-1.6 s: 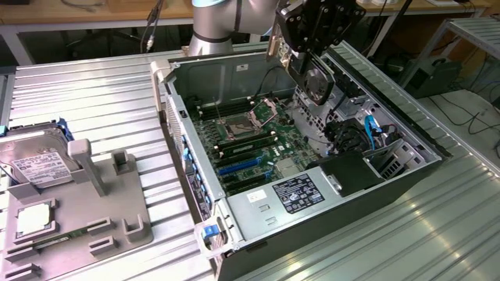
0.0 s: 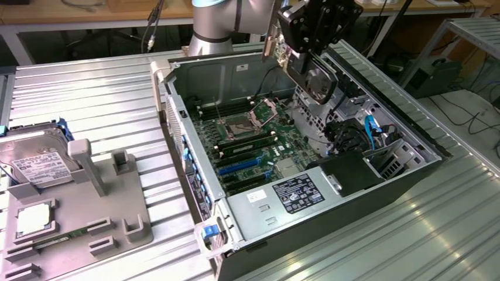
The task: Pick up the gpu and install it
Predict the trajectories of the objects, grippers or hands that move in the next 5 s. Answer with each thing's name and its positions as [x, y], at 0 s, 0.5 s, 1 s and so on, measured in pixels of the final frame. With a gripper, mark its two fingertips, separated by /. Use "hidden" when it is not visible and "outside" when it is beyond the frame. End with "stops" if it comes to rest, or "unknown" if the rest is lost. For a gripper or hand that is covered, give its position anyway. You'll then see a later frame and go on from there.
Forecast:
graphics card with black fan: [302, 67] [301, 66] [300, 65] [298, 63] [297, 62] stops

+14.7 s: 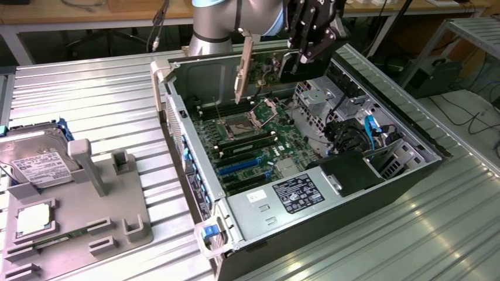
graphics card with black fan: [284, 67] [279, 73] [275, 78] [272, 83] [269, 87] [267, 91] [264, 96] [262, 100] [257, 104] [254, 108] [252, 111]
gripper: [291, 64]/[297, 71] [288, 68]/[294, 75] [283, 74]/[288, 81] [279, 78]/[284, 85] [276, 82]/[281, 89] [275, 86]/[279, 93] [272, 90]/[277, 97] [270, 94]/[274, 101] [267, 98]/[271, 105] [262, 101]/[266, 108] [260, 105]/[265, 112]

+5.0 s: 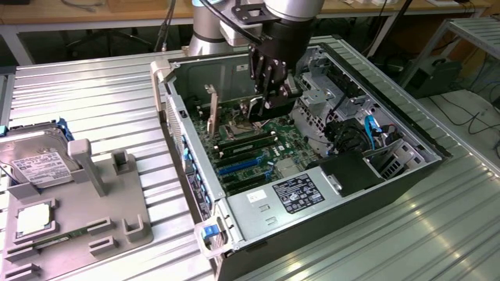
graphics card with black fan: [252, 111] [250, 114] [248, 117] [246, 119] [246, 122] [246, 125] [246, 128] [246, 131] [246, 135] [246, 137] [245, 139]
gripper: [260, 105]/[265, 112] [257, 109]/[261, 116] [256, 112]/[261, 119] [254, 115]/[258, 122] [253, 117]/[258, 125] [253, 120]/[257, 127] [254, 123]/[258, 130] [254, 126]/[258, 133] [254, 129]/[258, 136] [254, 132]/[258, 139] [253, 134]/[257, 141]

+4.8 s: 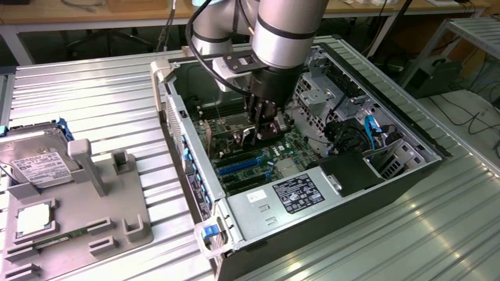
graphics card with black fan: [245, 138] [244, 141] [243, 143] [242, 146] [241, 148] [241, 148] stops
gripper: [253, 133]/[257, 141] [252, 136]/[256, 143] [251, 139]/[255, 146] [250, 142]/[254, 149] [249, 144]/[253, 151] stops

